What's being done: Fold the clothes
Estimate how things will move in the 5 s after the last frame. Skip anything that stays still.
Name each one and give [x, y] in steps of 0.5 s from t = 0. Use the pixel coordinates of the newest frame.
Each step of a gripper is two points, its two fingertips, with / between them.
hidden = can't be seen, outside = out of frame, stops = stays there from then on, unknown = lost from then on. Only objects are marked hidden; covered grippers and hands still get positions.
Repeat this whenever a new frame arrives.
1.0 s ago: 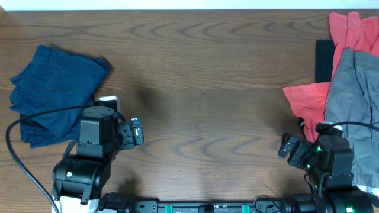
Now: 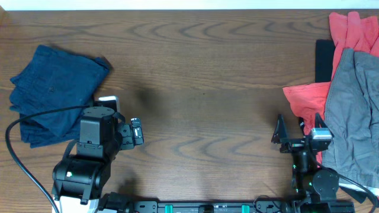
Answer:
robot's left gripper: [105, 125]/[138, 122] [105, 125]/[138, 122] [105, 125]/[138, 122] [104, 127]/[137, 124] [97, 136]/[128, 129] [102, 126]/[131, 121] [103, 121]/[135, 120] stops
robot's right gripper: [281, 114]/[315, 113] [275, 120]/[308, 117] stops

